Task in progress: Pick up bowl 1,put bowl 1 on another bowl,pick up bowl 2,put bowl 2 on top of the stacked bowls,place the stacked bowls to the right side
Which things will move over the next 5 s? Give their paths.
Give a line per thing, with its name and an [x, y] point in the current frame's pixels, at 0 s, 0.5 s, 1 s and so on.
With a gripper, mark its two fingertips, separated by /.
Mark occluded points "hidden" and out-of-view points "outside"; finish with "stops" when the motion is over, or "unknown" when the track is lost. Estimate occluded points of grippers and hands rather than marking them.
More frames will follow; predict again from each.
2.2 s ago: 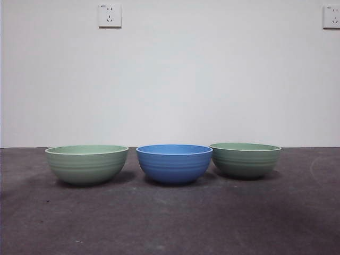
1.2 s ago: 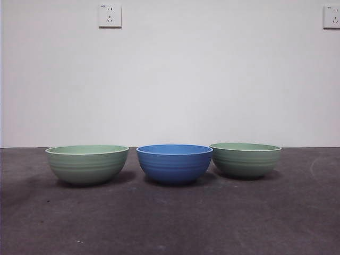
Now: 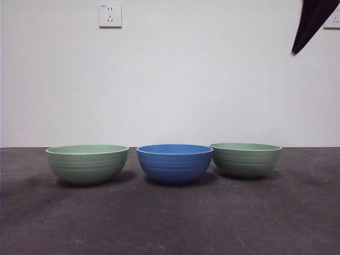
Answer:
green bowl: [245, 160] [245, 160] [246, 147] [237, 127] [180, 113] [174, 150] [175, 154] stops
green bowl: [87, 165] [87, 165] [87, 165] [87, 165] [87, 165] [87, 165] [87, 165] [87, 165] [87, 164] [91, 137] [136, 110]
left gripper: outside outside outside outside outside outside [9, 84]/[36, 69] [29, 138]/[70, 127] [44, 160]/[68, 156] [61, 133]/[65, 133] [105, 105]/[110, 105]
right gripper: [293, 55]/[339, 69] [258, 128]/[303, 141] [264, 134]/[290, 141] [263, 122]/[269, 123] [207, 107]/[213, 110] [196, 143]/[207, 145] [201, 107]/[222, 112] [218, 44]/[239, 52] outside outside outside

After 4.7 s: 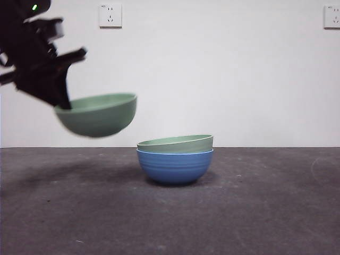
green bowl: [175, 154] [175, 154] [175, 154] [175, 155] [175, 155] [175, 155] [174, 153] [233, 136] [264, 149] [271, 155] [272, 155]
green bowl: [96, 115] [161, 107] [174, 135] [174, 144] [174, 144] [174, 144] [175, 141] [234, 125] [264, 137] [271, 144] [272, 145]
blue bowl: [174, 164] [174, 164] [174, 164] [174, 164] [174, 164] [174, 164] [174, 164] [233, 146] [265, 157] [272, 163] [272, 164]
left gripper: [66, 110]/[70, 110] [131, 103]/[135, 102] [144, 130]/[149, 131] [133, 117]/[155, 113] [100, 15]/[126, 3] outside outside outside outside outside outside
right gripper: outside outside outside outside [206, 71]/[249, 84] [187, 148]/[224, 164] [199, 148]/[212, 155] [257, 129]/[269, 133] [288, 140]/[302, 143] [293, 150]/[310, 160] [303, 101]/[323, 108]

